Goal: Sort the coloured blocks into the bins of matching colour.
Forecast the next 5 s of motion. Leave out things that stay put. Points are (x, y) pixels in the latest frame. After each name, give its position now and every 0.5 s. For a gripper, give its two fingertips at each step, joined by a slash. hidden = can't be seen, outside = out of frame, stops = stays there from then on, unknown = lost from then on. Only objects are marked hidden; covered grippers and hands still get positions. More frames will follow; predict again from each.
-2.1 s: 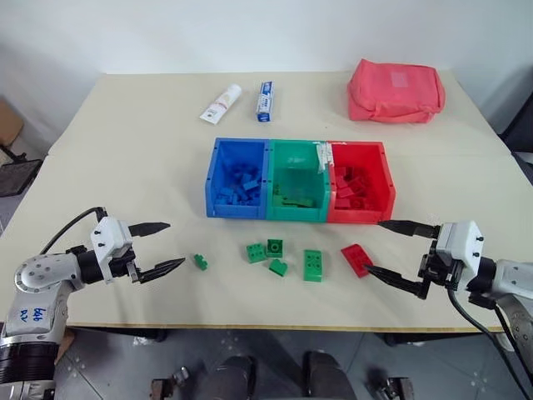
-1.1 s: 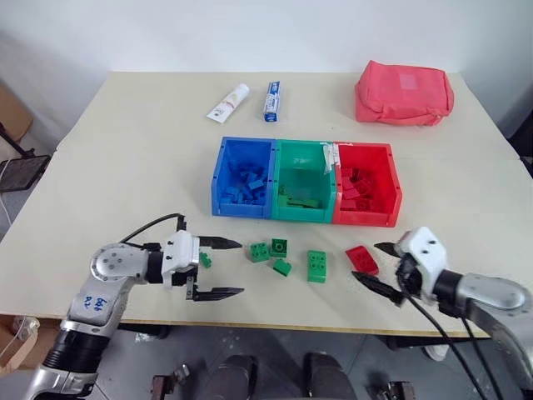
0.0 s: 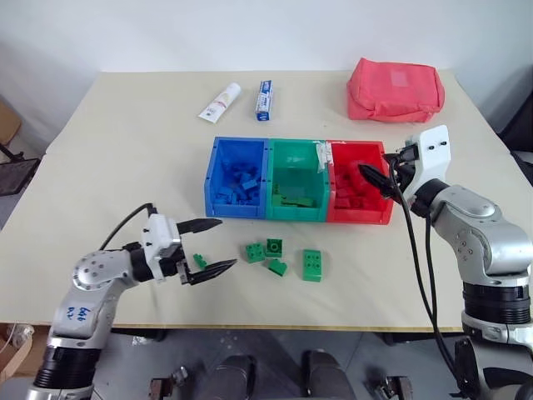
red block: (356, 173) (359, 183) (354, 183) hidden hidden hidden (351, 183) (354, 183) (351, 183) (351, 183) hidden
large green block: (311, 265) (312, 266) (308, 265) (305, 238) (298, 204) (291, 177) stops
narrow green block: (277, 267) (278, 267) (274, 267) (276, 267) (275, 267) (274, 267) (272, 267) (274, 267) (275, 260) (289, 226) (301, 177)
dark green square block: (274, 248) (275, 248) (270, 248) (272, 248) (271, 248) (269, 248) (268, 248) (269, 248) (264, 248) stops
left gripper: (222, 222)/(237, 260) (224, 228)/(235, 270) (229, 239)/(236, 283) (222, 233)/(233, 275) (214, 224)/(230, 263) (205, 217)/(224, 254) (198, 220)/(212, 258) (209, 232)/(220, 272) (213, 236)/(223, 276) (203, 226)/(219, 264) (184, 219)/(204, 253)
right gripper: (367, 162)/(358, 166) (374, 193)/(351, 219) (337, 238)/(336, 280) (315, 214)/(310, 251) (308, 178)/(295, 211) (314, 167)/(297, 198) (347, 240)/(341, 279) (298, 251)/(293, 286) (276, 245)/(270, 267) (289, 217)/(281, 231) (306, 167)/(291, 192)

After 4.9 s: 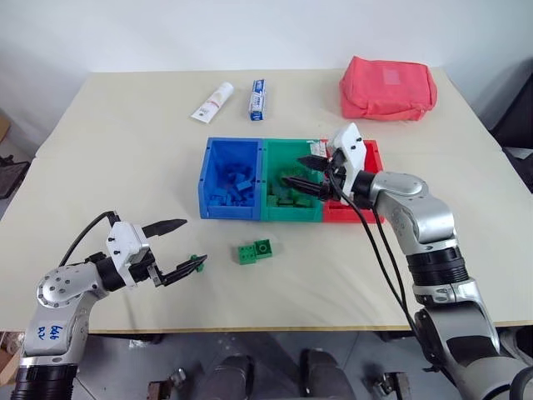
dark green square block: (262, 248) (265, 248) (270, 247) (272, 244) (297, 193) (301, 176) (295, 183) stops
green square block: (247, 254) (250, 254) (253, 252) (253, 250) (254, 249) (249, 249) (246, 249) (247, 249) (249, 248) (260, 230) (302, 173)
left gripper: (187, 221)/(207, 256) (205, 221)/(219, 257) (253, 230)/(259, 266) (266, 232)/(276, 256) (296, 181)/(312, 201) (284, 167)/(300, 191) (255, 185)/(270, 221) (254, 210)/(267, 245) (254, 235)/(264, 268) (260, 221)/(269, 238) (296, 158)/(313, 180)
right gripper: (297, 159)/(281, 177) (336, 208)/(327, 248) (357, 248)/(351, 292) (359, 255)/(350, 298) (393, 232)/(369, 268) (399, 211)/(369, 243) (373, 215)/(349, 252) (368, 229)/(350, 268) (363, 242)/(351, 284) (373, 240)/(355, 278) (395, 212)/(362, 242)

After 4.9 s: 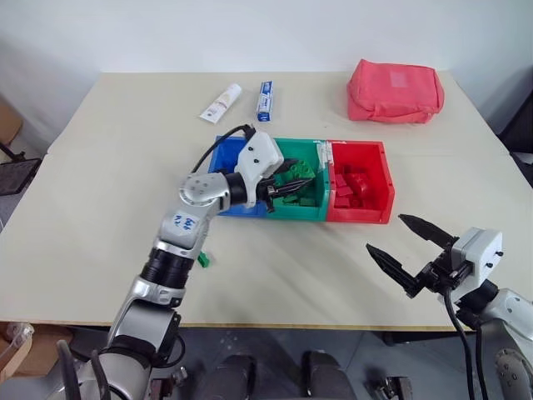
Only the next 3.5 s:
dark green square block: (299, 185) (289, 186) (294, 187) (292, 187) (295, 187) (295, 187) (288, 186) (286, 186)
green square block: (302, 172) (303, 180) (309, 182) (307, 182) (310, 182) (310, 182) (304, 181) (302, 181)
small thin green block: (202, 259) (197, 261) (202, 259) (201, 260) (214, 254) (277, 202) (305, 183) (301, 192)
left gripper: (299, 160)/(314, 179) (282, 152)/(308, 182) (185, 210)/(204, 241) (179, 238)/(192, 270) (217, 242)/(225, 264) (276, 194)/(286, 212) (279, 174)/(291, 205) (233, 194)/(245, 233)
right gripper: (398, 215)/(366, 244) (383, 199)/(350, 232) (327, 225)/(315, 268) (310, 238)/(307, 283) (333, 234)/(323, 275) (382, 225)/(355, 255) (396, 224)/(363, 252) (384, 223)/(357, 258)

